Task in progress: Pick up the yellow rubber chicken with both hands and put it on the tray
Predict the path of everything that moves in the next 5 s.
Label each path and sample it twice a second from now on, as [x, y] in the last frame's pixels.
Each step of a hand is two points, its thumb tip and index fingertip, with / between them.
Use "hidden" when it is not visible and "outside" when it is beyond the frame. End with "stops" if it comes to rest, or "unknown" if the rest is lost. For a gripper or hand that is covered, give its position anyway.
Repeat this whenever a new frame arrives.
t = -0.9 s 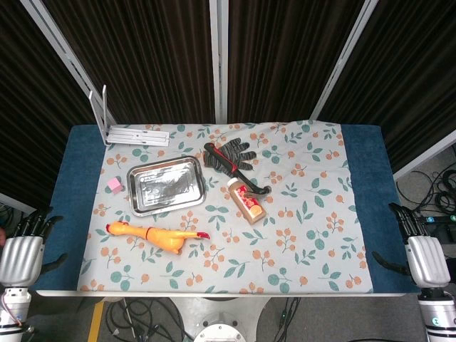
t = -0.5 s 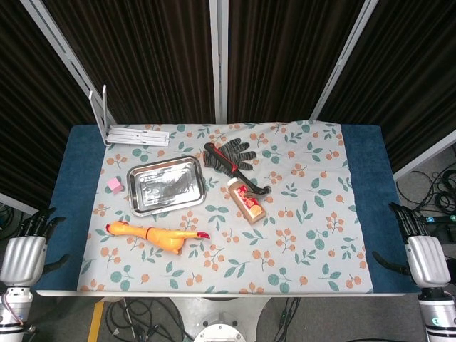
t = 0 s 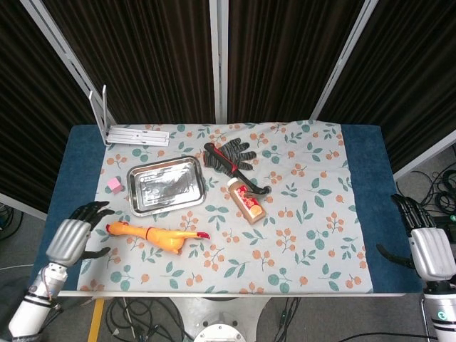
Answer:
yellow rubber chicken: [159, 237] [159, 237] [159, 236] [159, 236] [161, 232] [163, 234] [188, 228] [204, 218] [207, 217] stops
left robot hand: [110, 249]/[115, 212] [129, 247]/[137, 216] [136, 244]/[143, 221] [135, 242]/[141, 223] [138, 239]/[138, 229] [135, 246]/[136, 235] [158, 237]/[160, 226] [176, 227]/[178, 216] stops
right robot hand: [377, 245]/[391, 195] [377, 245]/[391, 195] [377, 245]/[392, 196] [378, 247]/[393, 197] [377, 247]/[392, 198] [369, 249]/[381, 200] [312, 245]/[305, 193] [255, 234]/[231, 189] [239, 230]/[217, 196] [229, 230]/[208, 202] [228, 232]/[208, 206]

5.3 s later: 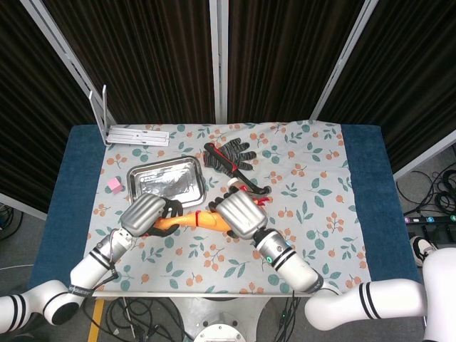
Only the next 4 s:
yellow rubber chicken: [209, 219] [209, 217] [207, 217] [208, 221] [208, 220] [200, 212] [177, 188] [170, 183] [170, 190]
left robot hand: [179, 225]/[181, 214] [178, 225]/[180, 214] [177, 225]/[180, 214] [179, 225]/[181, 215] [177, 225]/[180, 214] [170, 221]/[171, 210] [150, 202]/[150, 190] [145, 196]/[146, 184] [149, 203]/[146, 166]
right robot hand: [228, 232]/[209, 206] [231, 232]/[204, 191] [226, 230]/[206, 203] [223, 234]/[206, 209] [225, 233]/[208, 203] [239, 226]/[214, 179] [281, 216]/[265, 165] [309, 215]/[300, 163] [319, 216]/[311, 163]

